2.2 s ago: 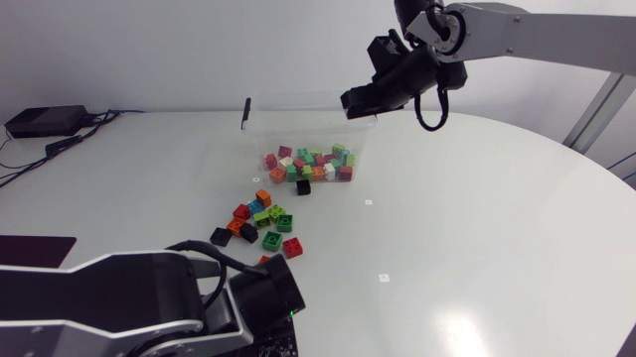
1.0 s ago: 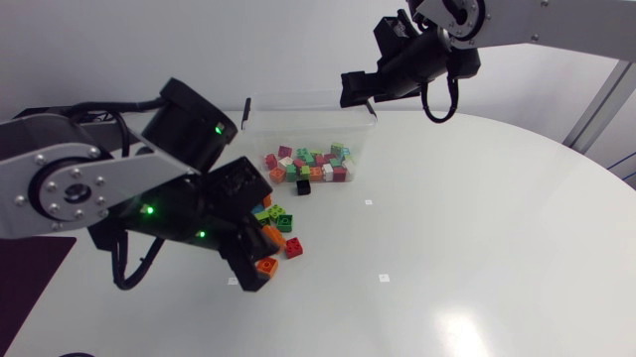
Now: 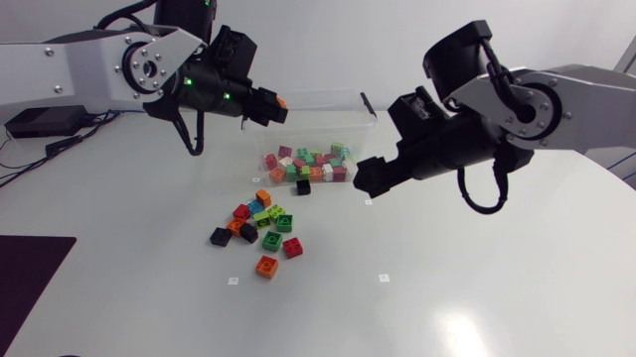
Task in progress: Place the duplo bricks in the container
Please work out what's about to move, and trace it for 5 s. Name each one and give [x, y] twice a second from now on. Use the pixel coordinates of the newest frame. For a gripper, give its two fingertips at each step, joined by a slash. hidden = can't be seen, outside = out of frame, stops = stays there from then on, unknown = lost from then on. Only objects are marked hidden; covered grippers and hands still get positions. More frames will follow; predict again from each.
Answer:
orange duplo brick: [278, 105] hidden [281, 153] hidden hidden hidden [280, 155] stops
red duplo brick: [292, 248] [292, 248] hidden [292, 248] [292, 248] [292, 248] [306, 240] [331, 210] [346, 173] [346, 138] [339, 114]
robot's left gripper: [269, 110]/[282, 115] [277, 103]/[289, 106] [271, 95]/[291, 99] [254, 106]/[287, 113] [224, 157]/[259, 169] [193, 190]/[229, 206] [220, 233]/[252, 259] [235, 257]/[266, 283] [252, 263]/[281, 284] [259, 267]/[274, 278] [254, 258]/[266, 267]
robot's right gripper: [352, 190]/[389, 175] [335, 231]/[369, 208] [298, 259]/[330, 232] [282, 263]/[314, 239] [279, 262]/[310, 241] [283, 256]/[304, 242] [293, 249]/[304, 242] [326, 206]/[338, 202] [342, 176]/[354, 173] [338, 135]/[351, 133] [331, 113]/[344, 113]

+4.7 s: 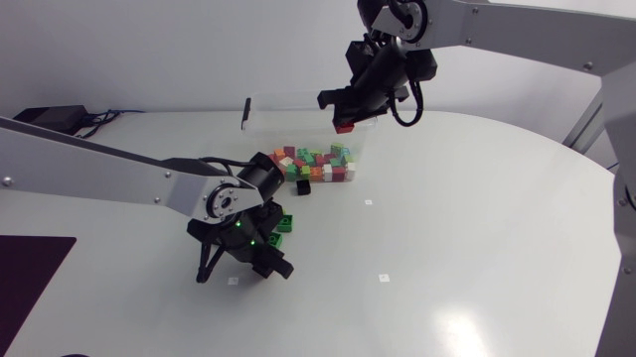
orange duplo brick: hidden hidden [260, 217] hidden hidden [282, 92] hidden [278, 158] stops
red duplo brick: [344, 125] [336, 107] [328, 132] [332, 154] [334, 158] [334, 158] [334, 158] [334, 158] hidden hidden [334, 158]
robot's left gripper: [259, 267]/[271, 275] [254, 249]/[266, 258] [252, 230]/[264, 240] [248, 176]/[261, 183] [257, 145]/[270, 150] [273, 108]/[285, 112] [281, 95]/[293, 98] [269, 110]/[301, 120] [216, 115]/[254, 130] [190, 180]/[224, 201] [187, 207]/[220, 230]
robot's right gripper: [335, 127]/[348, 126] [328, 109]/[340, 108] [320, 99]/[339, 97] [317, 110]/[351, 104] [342, 137]/[379, 130] [351, 165]/[389, 156] [348, 179]/[385, 168] [334, 192]/[371, 176] [299, 213]/[328, 188] [294, 235]/[314, 206] [288, 233]/[304, 205]

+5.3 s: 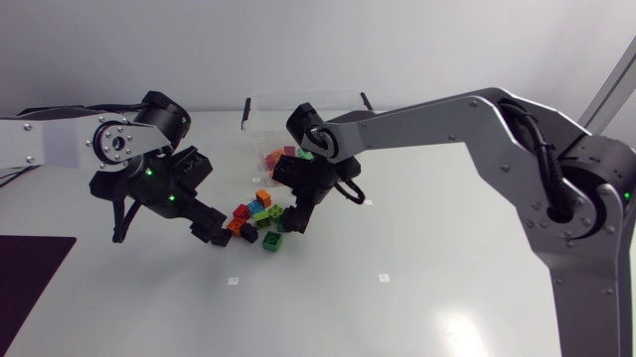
green duplo brick: [284, 223] hidden hidden [287, 219] [296, 197] [316, 151] [337, 108] [338, 100] hidden [273, 171] [274, 171]
black duplo brick: [221, 237] [221, 237] [221, 237] [221, 237] hidden [220, 237] [218, 231] [216, 208] [224, 186] [232, 149] [252, 119]
robot's left gripper: [187, 215]/[219, 237] [186, 218]/[218, 241] [186, 220]/[217, 243] [198, 233]/[228, 255] [203, 235]/[232, 252] [209, 235]/[232, 246] [214, 235]/[225, 241] [215, 212]/[227, 218] [224, 186]/[237, 192] [230, 149]/[243, 155] [252, 122]/[265, 127]
robot's right gripper: [285, 235]/[299, 208] [285, 238]/[294, 214] [285, 238]/[290, 226] [292, 238]/[296, 227] [298, 215]/[303, 203] [317, 167]/[325, 156] [336, 115]/[347, 108] [335, 115]/[346, 112] [332, 111]/[343, 108] [317, 116]/[347, 107] [333, 128]/[368, 117]

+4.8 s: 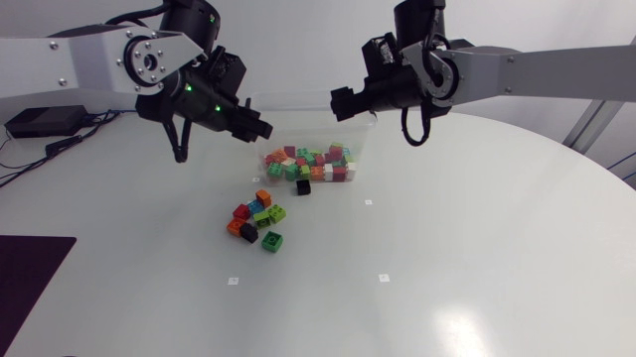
black duplo brick: [244, 131] [264, 102] [274, 127] [284, 153] [288, 163] stops
robot's left gripper: [244, 132]/[257, 137] [262, 102]/[275, 106] [277, 102]/[290, 105] [274, 98]/[300, 103] [253, 106]/[288, 114] [233, 126]/[269, 134] [219, 123]/[256, 130] [212, 119]/[249, 127] [209, 117]/[247, 125] [206, 124]/[244, 132] [204, 123]/[242, 131]
robot's right gripper: [329, 110]/[363, 101] [332, 159]/[365, 146] [310, 192]/[341, 175] [300, 197]/[332, 182] [296, 201]/[325, 187] [294, 197]/[323, 187] [294, 190]/[318, 183] [298, 193]/[317, 188] stops

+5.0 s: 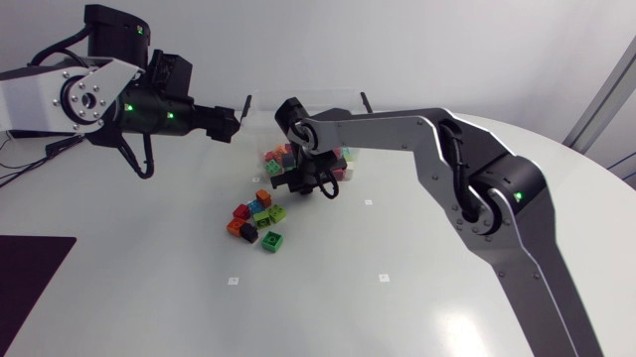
black duplo brick: [305, 187] [312, 209] [318, 220] [324, 219] [329, 210] [334, 201] [335, 174] [335, 141] [331, 118] [321, 110] [315, 124]
orange duplo brick: [237, 227] [237, 227] [237, 227] [237, 227] [237, 227] [237, 227] [237, 227] [237, 227] [237, 227] [233, 222] [228, 208]
robot's left gripper: [204, 123]/[242, 131] [201, 133]/[239, 143] [214, 144]/[249, 159] [210, 150]/[245, 166] [202, 164]/[234, 185] [196, 204]/[221, 232] [212, 228]/[234, 254] [222, 214]/[246, 238] [227, 218]/[247, 237] [232, 227]/[240, 235] [222, 211]/[231, 221]
robot's right gripper: [301, 193]/[314, 190] [304, 210]/[316, 206] [314, 235]/[339, 224] [305, 234]/[332, 222] [312, 231]/[327, 224] [327, 218]/[340, 213] [340, 174]/[353, 170] [333, 141]/[347, 139] [322, 122]/[336, 120] [311, 115]/[325, 113] [307, 106]/[327, 104]

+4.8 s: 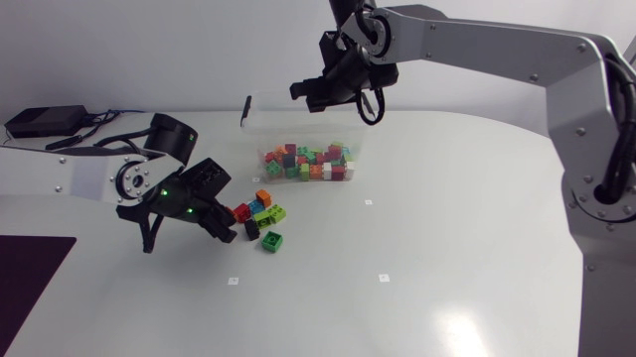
black duplo brick: [316, 105] [314, 151] [314, 161] [314, 161] [314, 161] hidden hidden hidden hidden hidden hidden
orange duplo brick: [227, 215] [230, 197] [247, 150] [266, 112] [278, 111] [272, 161] hidden hidden hidden [274, 165] [274, 165]
robot's left gripper: [226, 217]/[235, 226] [225, 201]/[234, 211] [241, 148]/[252, 156] [264, 116]/[275, 122] [274, 103]/[288, 108] [253, 103]/[284, 117] [208, 135]/[239, 156] [199, 177]/[223, 204] [219, 204]/[239, 230] [227, 202]/[246, 227] [235, 207]/[247, 223]
robot's right gripper: [309, 110]/[323, 108] [307, 117]/[335, 113] [314, 122]/[348, 118] [309, 171]/[341, 159] [293, 219]/[320, 197] [278, 265]/[297, 236] [269, 264]/[286, 236] [268, 261]/[280, 239] [277, 253]/[284, 243] [292, 209]/[301, 199] [305, 159]/[315, 153]

